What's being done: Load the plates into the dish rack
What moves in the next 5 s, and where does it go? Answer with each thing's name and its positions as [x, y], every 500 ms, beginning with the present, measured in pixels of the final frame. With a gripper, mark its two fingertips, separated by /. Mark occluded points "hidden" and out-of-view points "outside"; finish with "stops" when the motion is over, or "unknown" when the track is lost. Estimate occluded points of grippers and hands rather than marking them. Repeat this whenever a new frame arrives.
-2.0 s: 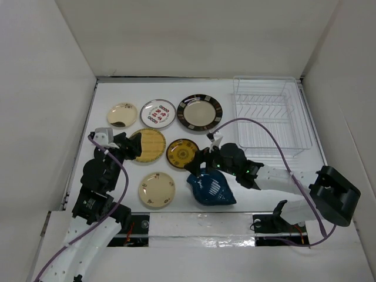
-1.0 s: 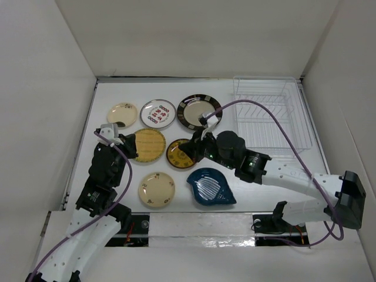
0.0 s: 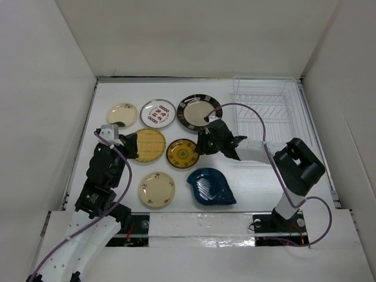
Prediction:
yellow patterned plate with brown rim: [183, 153] [180, 155] [188, 140] [276, 98] [311, 80] [307, 83] [296, 92] [289, 101] stops
robot's left gripper: [135, 133]/[136, 133] [136, 133]/[138, 133] [133, 133]/[135, 133] [126, 138]/[128, 138] [125, 140]/[127, 141] [125, 140]/[127, 140] [125, 140]/[128, 140] [126, 139]/[129, 139] [131, 136]/[133, 136] stops
robot's right gripper: [195, 150]/[201, 150] [195, 151]/[195, 151] [204, 134]/[204, 134] [296, 89]/[296, 89] [321, 86]/[321, 86] [311, 87]/[311, 87] [300, 92]/[300, 92] [290, 82]/[298, 83] [182, 123]/[186, 121] [169, 171]/[176, 165] [164, 180]/[164, 180]

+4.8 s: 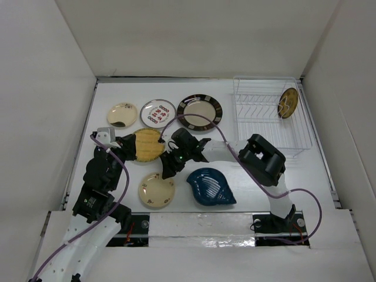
cream plate with small motifs: [157, 190] [156, 186] [251, 101] [294, 78] [289, 93] [283, 102] stops
yellow woven-pattern plate: [146, 145] [146, 145] [146, 145] [146, 145] [146, 145] [146, 145] [146, 145] [146, 145] [146, 145] [177, 118] [252, 89]
robot's left gripper: [132, 134]/[134, 134] [126, 136]/[128, 136] [122, 140]/[124, 140] [122, 140]/[125, 141] [122, 140]/[125, 141] [123, 140]/[125, 140] [129, 137]/[130, 138] [132, 135]/[133, 135] [132, 134]/[134, 134] [129, 135]/[131, 135] [126, 139]/[129, 139]
robot's right gripper: [163, 179]/[167, 175] [166, 171]/[166, 171] [287, 69]/[287, 69] [302, 82]/[302, 82] [297, 93]/[297, 93] [282, 90]/[295, 93] [187, 114]/[187, 114] [159, 138]/[166, 139] [163, 142]/[163, 142] [178, 132]/[178, 132] [283, 77]/[283, 77]

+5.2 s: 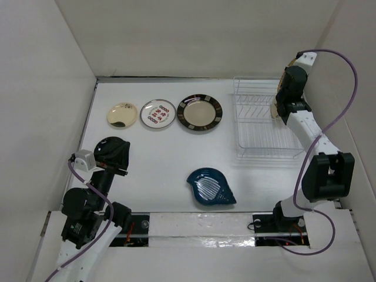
yellow woven-pattern plate: [289, 78] hidden hidden hidden [280, 96] hidden [279, 100] stops
glossy black plate: [110, 151] [110, 151] [110, 151] [110, 151] [110, 151] [110, 151] [110, 151] [110, 151] [110, 151] [134, 129] [213, 94]
robot's right gripper: [297, 76]/[297, 76] [295, 81]/[295, 81] [294, 84]/[294, 84] [298, 79]/[298, 79] [285, 92]/[285, 92] [277, 95]/[290, 97] [178, 103]/[178, 103] [126, 152]/[133, 151] [124, 151]/[126, 151] [135, 153]/[135, 153] [253, 76]/[253, 76]

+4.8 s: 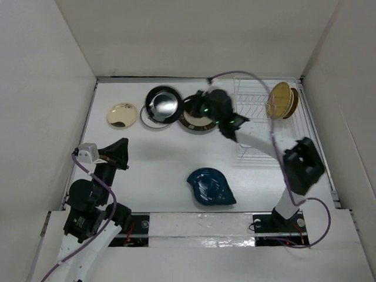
glossy black plate: [164, 105] [270, 81] [272, 92] [269, 102] stops
blue leaf-shaped plate: [211, 187] [211, 187] [211, 187] [211, 187] [211, 187] [211, 187] [201, 192] [197, 163] [227, 113] [269, 95] [266, 98]
robot's right gripper: [181, 106]/[181, 106] [288, 82]/[288, 82] [289, 93]/[289, 93] [280, 100]/[284, 101] [248, 107]/[248, 107] [213, 168]/[225, 162] [209, 179]/[213, 177] [202, 174]/[202, 174] [259, 82]/[259, 82] [283, 83]/[283, 83] [281, 85]/[281, 85]

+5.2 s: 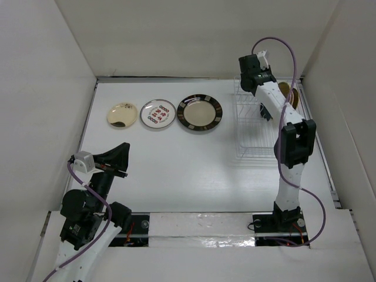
cream plate with dark patch: [122, 115] [122, 115] [122, 115] [122, 115] [122, 115] [122, 115] [121, 111] [114, 98] [144, 115] [163, 131] [179, 123]
robot's left gripper: [126, 142]/[128, 142] [127, 142]/[129, 142] [129, 140]/[130, 140] [137, 135]/[139, 135] [125, 131]/[129, 127] [111, 133]/[115, 123] [115, 122]/[115, 121] [103, 112]/[104, 111] [128, 122]/[129, 122] [147, 131]/[148, 131] [144, 126]/[152, 125]
robot's right gripper: [278, 87]/[278, 87] [268, 94]/[270, 93] [253, 80]/[254, 80] [188, 130]/[188, 130] [185, 148]/[186, 147] [183, 157]/[185, 156] [182, 158]/[184, 157] [181, 158]/[189, 152] [179, 127]/[191, 121] [169, 123]/[176, 120] [180, 118]/[181, 118]

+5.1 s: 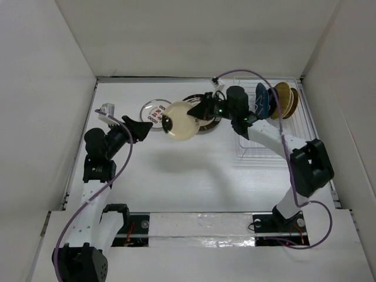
cream plate with dark patch: [181, 121] [246, 79] hidden hidden hidden [256, 103] stops
white plate with red characters: [158, 114] [158, 114] [158, 114] [158, 114] [158, 114] [158, 114] [158, 114] [157, 115] [152, 121] [148, 122] [158, 129]
robot's left gripper: [143, 123]/[151, 122] [147, 128]/[158, 129] [151, 130]/[162, 133] [151, 131]/[161, 134] [151, 130]/[162, 132] [155, 125]/[164, 122] [144, 120]/[147, 117] [138, 120]/[144, 113] [138, 126]/[138, 125] [128, 126]/[128, 125] [139, 135]/[139, 134]
robot's right gripper: [188, 111]/[189, 111] [254, 73]/[255, 73] [258, 80]/[258, 80] [263, 81]/[263, 81] [255, 93]/[260, 92] [250, 85]/[262, 87] [228, 119]/[229, 119] [219, 129]/[225, 129] [216, 131]/[222, 131] [184, 123]/[198, 121] [168, 124]/[177, 123]

